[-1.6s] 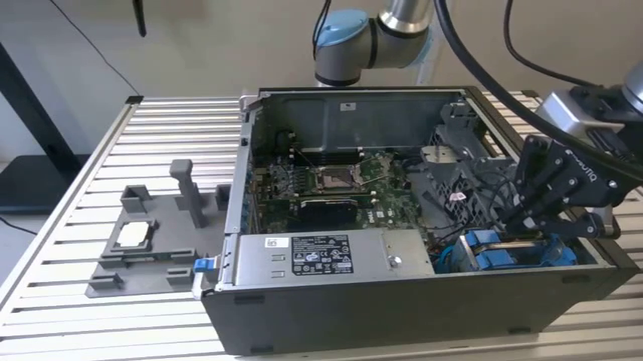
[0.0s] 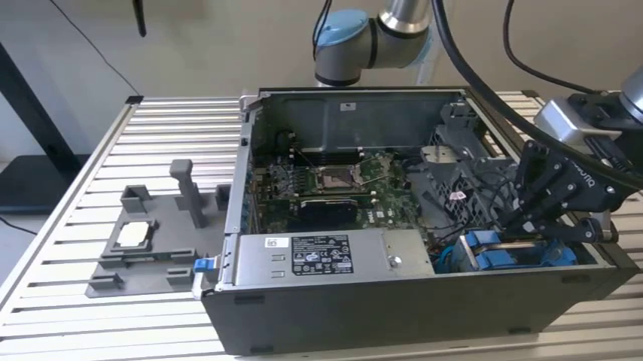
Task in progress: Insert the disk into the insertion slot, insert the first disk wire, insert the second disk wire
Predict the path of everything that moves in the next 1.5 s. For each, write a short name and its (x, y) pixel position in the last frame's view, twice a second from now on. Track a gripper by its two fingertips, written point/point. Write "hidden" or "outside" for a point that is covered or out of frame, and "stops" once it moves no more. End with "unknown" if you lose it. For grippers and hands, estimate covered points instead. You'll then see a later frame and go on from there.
gripper: (507, 227)/(509, 231) (506, 227)/(509, 232) (507, 221)/(513, 231) (512, 214)/(518, 224)

